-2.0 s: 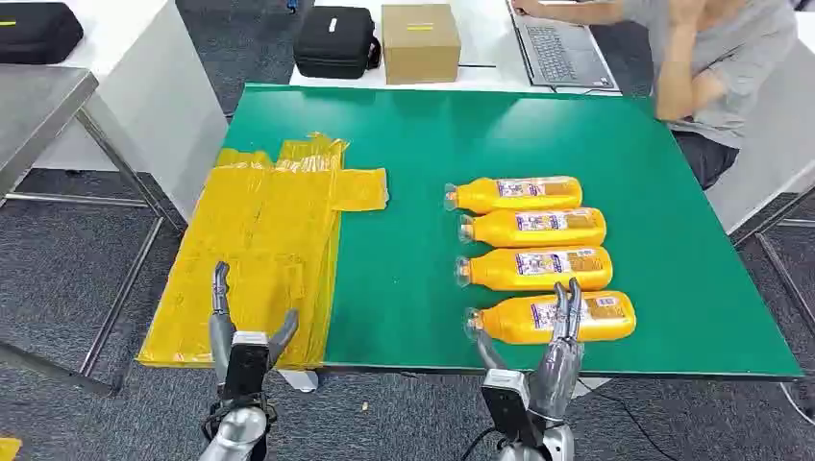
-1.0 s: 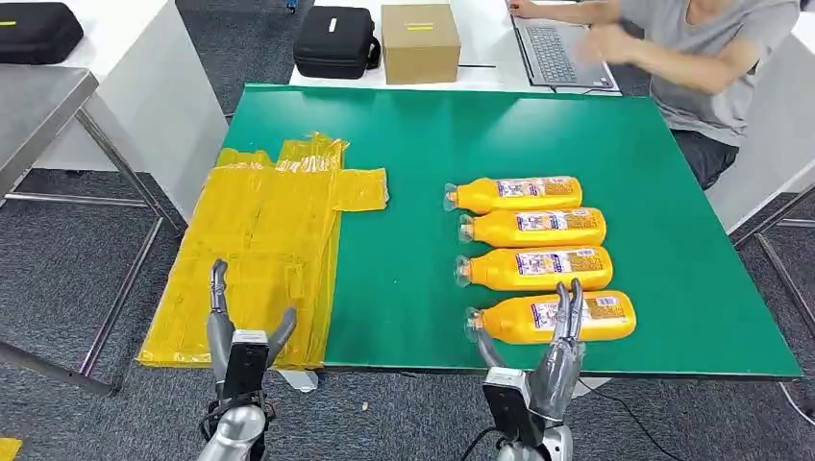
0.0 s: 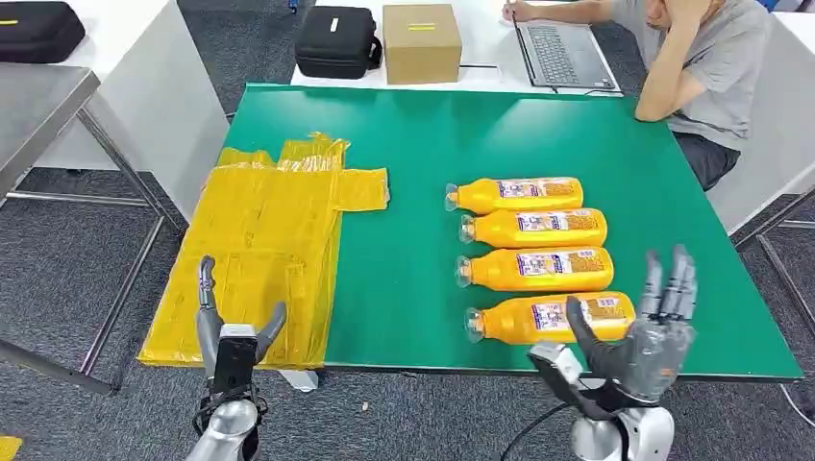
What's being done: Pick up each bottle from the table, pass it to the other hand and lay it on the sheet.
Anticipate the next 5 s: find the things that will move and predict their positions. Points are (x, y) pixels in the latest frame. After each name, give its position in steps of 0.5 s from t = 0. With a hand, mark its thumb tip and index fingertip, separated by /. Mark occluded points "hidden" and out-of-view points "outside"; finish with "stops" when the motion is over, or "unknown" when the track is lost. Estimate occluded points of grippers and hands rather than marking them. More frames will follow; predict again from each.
right robot hand: (572, 299)/(652, 253) (550, 323)/(596, 267) (540, 333)/(578, 274) (541, 330)/(576, 270) (545, 331)/(577, 270) (556, 335)/(586, 271) (556, 343)/(583, 280) (556, 349)/(577, 287) (560, 353)/(576, 291) (571, 353)/(583, 287) (579, 348)/(591, 280)

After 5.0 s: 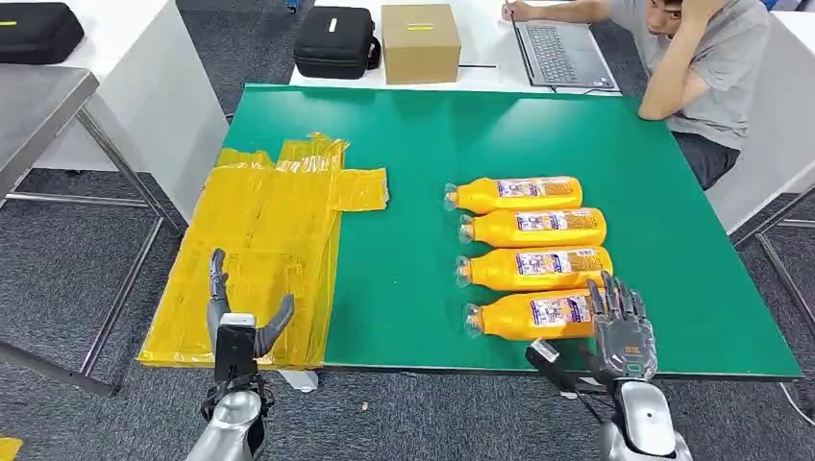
orange detergent bottle: (555, 315) (554, 311) (553, 308) (545, 301) (538, 294) (518, 302) (518, 301) (492, 313) (498, 284) (466, 263) (441, 253)
left robot hand: (289, 297)/(220, 250) (289, 294)/(220, 248) (290, 290)/(220, 246) (294, 287)/(223, 241) (297, 283)/(227, 236) (301, 280)/(230, 233) (301, 279)/(230, 232) (299, 280)/(228, 233) (298, 266)/(225, 223) (326, 279)/(265, 232) (366, 301)/(318, 246)
right robot hand: (579, 348)/(591, 280) (577, 341)/(595, 274) (574, 336)/(596, 273) (571, 330)/(590, 273) (567, 325)/(583, 274) (556, 331)/(559, 282) (556, 331)/(558, 283) (532, 348)/(539, 299) (530, 332)/(550, 285) (499, 312)/(527, 265) (479, 302)/(507, 252)

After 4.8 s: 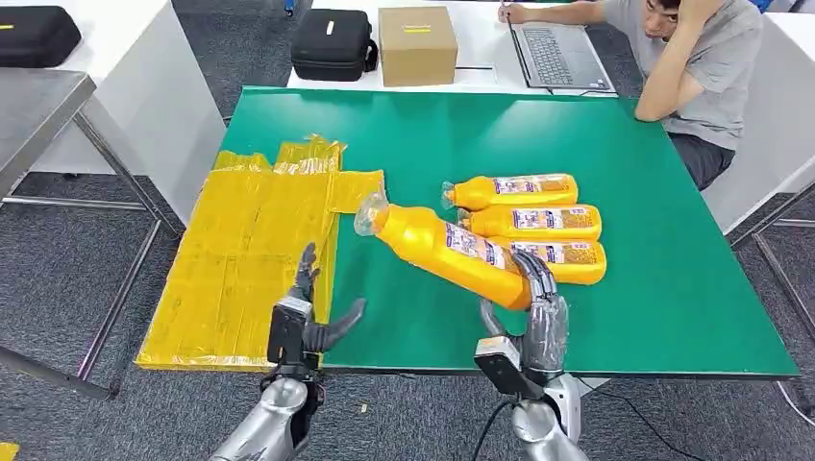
orange detergent bottle: (448, 252) (430, 255) (425, 255) (425, 255) (432, 249) (436, 239) (428, 231) (410, 232) (393, 238) (382, 247) (377, 249)
left robot hand: (362, 301)/(312, 245) (372, 301)/(326, 247) (381, 292)/(337, 241) (384, 277)/(342, 227) (394, 271)/(356, 219) (415, 281)/(384, 227) (422, 276)/(388, 222) (427, 272)/(390, 219) (427, 270)/(386, 214) (420, 266)/(378, 208) (415, 265)/(372, 206)
right robot hand: (485, 302)/(513, 251) (469, 302)/(497, 255) (464, 303)/(492, 255) (462, 304)/(491, 256) (468, 299)/(498, 252) (472, 289)/(503, 242) (464, 283)/(495, 237) (449, 283)/(477, 236) (436, 289)/(461, 239) (427, 298)/(450, 246) (423, 303)/(446, 251)

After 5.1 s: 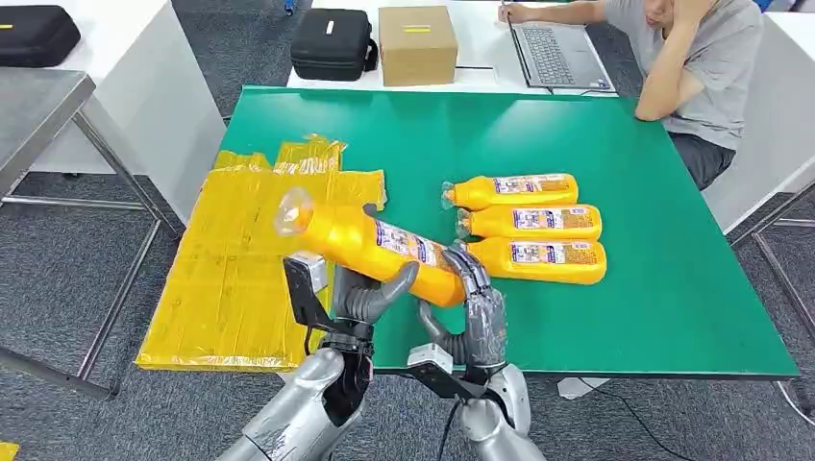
orange detergent bottle: (377, 250) (377, 251) (372, 257) (373, 256) (350, 253) (326, 251) (303, 248) (288, 250) (285, 266) (300, 279) (314, 269)
left robot hand: (414, 265)/(371, 206) (410, 265)/(378, 213) (402, 265)/(374, 220) (400, 262)/(374, 220) (370, 266)/(350, 216) (340, 269)/(325, 213) (309, 273)/(301, 209) (303, 274)/(292, 215) (303, 285)/(294, 236) (316, 298)/(314, 253) (328, 294)/(330, 243)
right robot hand: (423, 304)/(446, 252) (422, 307)/(444, 256) (422, 313)/(439, 262) (419, 329)/(457, 259) (427, 331)/(469, 264) (435, 333)/(481, 270) (443, 335)/(493, 275) stops

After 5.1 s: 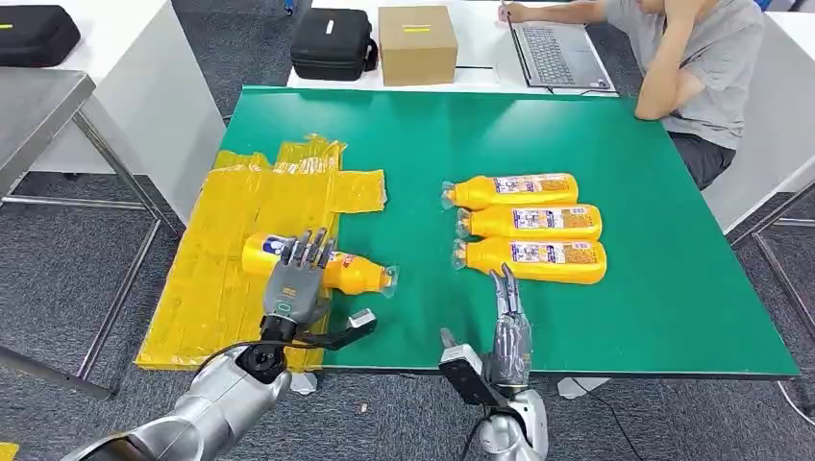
orange detergent bottle: (317, 266) (316, 273) (315, 276) (313, 278) (313, 279) (313, 279) (313, 279) (313, 279) (310, 265) (298, 200) (300, 155)
orange detergent bottle: (532, 260) (532, 260) (532, 260) (532, 260) (532, 260) (532, 260) (532, 260) (538, 273) (563, 327) stops
left robot hand: (330, 293)/(332, 239) (371, 295)/(355, 225) (403, 330)/(398, 255) (401, 326)/(391, 249) (358, 275)/(313, 194) (350, 269)/(297, 192) (351, 274)/(295, 203) (350, 277)/(292, 212) (344, 275)/(282, 213) (338, 273)/(275, 211) (321, 282)/(255, 222)
right robot hand: (446, 331)/(494, 271) (448, 334)/(495, 274) (455, 334)/(505, 275) (455, 329)/(508, 270) (448, 312)/(516, 251) (450, 309)/(524, 252) (454, 310)/(533, 258) (454, 314)/(537, 261) (438, 326)/(524, 259) (431, 331)/(515, 267) (424, 329)/(505, 264)
human hand on the left: (511, 22)/(499, 17) (511, 22)/(499, 17) (511, 22)/(499, 17) (511, 22)/(499, 17) (511, 22)/(499, 17) (547, 26)/(535, 20) (593, 32)/(580, 25) (598, 71)/(582, 63) (454, 210)/(428, 201) (380, 217)/(361, 202) (419, 156)/(402, 146)
human hand on the right: outside outside outside outside outside outside outside (598, 238)/(596, 263) (614, 289)/(608, 318) (635, 248)/(627, 261) (629, 247)/(621, 261)

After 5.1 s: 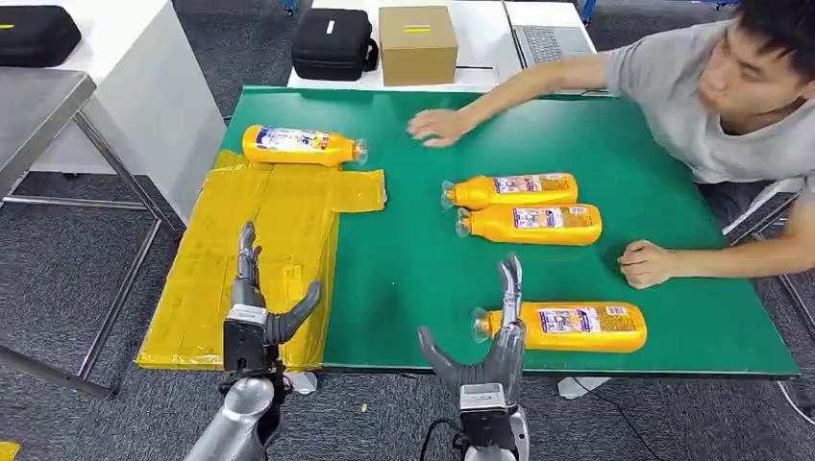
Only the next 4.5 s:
left robot hand: (317, 284)/(251, 224) (306, 287)/(238, 229) (294, 292)/(224, 238) (278, 295)/(206, 245) (277, 300)/(207, 249) stops
right robot hand: (423, 329)/(503, 264) (439, 323)/(523, 262) (483, 309)/(564, 253) (534, 323)/(619, 275) (542, 348)/(610, 293) (550, 368)/(603, 307) stops
human hand on the left: (427, 144)/(410, 135) (579, 27)/(568, 19) (526, 17)/(516, 10) (517, 18)/(506, 10) (514, 20)/(502, 14) stops
human hand on the right: (628, 247)/(620, 261) (665, 166)/(662, 186) (688, 10)/(680, 3) outside outside outside outside outside outside outside

